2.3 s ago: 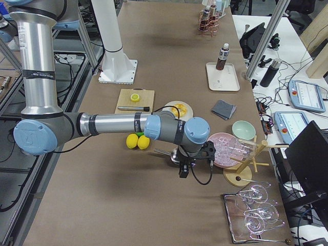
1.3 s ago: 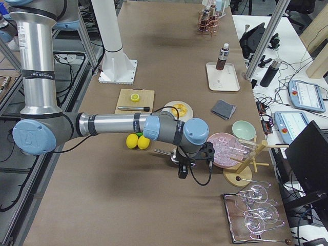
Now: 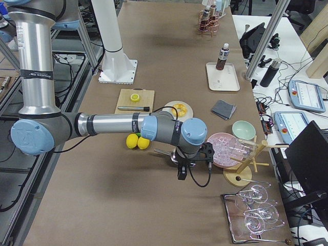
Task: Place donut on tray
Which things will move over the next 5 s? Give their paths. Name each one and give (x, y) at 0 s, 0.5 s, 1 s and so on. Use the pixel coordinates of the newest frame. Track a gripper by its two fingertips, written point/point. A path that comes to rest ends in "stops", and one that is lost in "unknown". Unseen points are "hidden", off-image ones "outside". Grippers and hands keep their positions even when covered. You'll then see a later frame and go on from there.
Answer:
robot gripper: (180, 179)/(183, 179) (180, 179)/(183, 179) (181, 170)/(185, 170) (183, 157)/(186, 157) (184, 144)/(188, 144) (182, 140)/(185, 140) (179, 137)/(183, 137) (177, 133)/(180, 133) (176, 133)/(179, 133) stops

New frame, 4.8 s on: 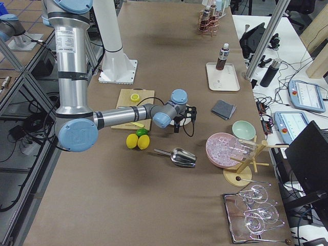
white round plate: (177, 113) (177, 113) (178, 113) (182, 107) (187, 101) (192, 95) (200, 90) (208, 85) (217, 81) (222, 78) (224, 79)
robot gripper: (175, 132)/(178, 132) (174, 130)/(178, 130) (175, 127)/(178, 127) (179, 122)/(182, 122) (183, 116)/(187, 116) (188, 111)/(191, 111) (196, 105)/(199, 105) (204, 100)/(207, 100) (211, 92)/(214, 92) (216, 87)/(219, 87) (219, 87)/(222, 87)

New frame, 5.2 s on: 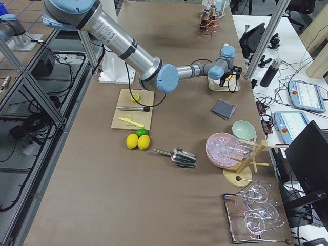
robot gripper: (220, 87)/(223, 87) (221, 87)/(223, 87) (221, 88)/(224, 88) (219, 92)/(221, 92) (216, 96)/(219, 96) (213, 101)/(216, 101) (205, 112)/(208, 112) (196, 129)/(199, 129) (184, 150)/(187, 150) (172, 172)/(176, 172) (168, 181)/(172, 181)

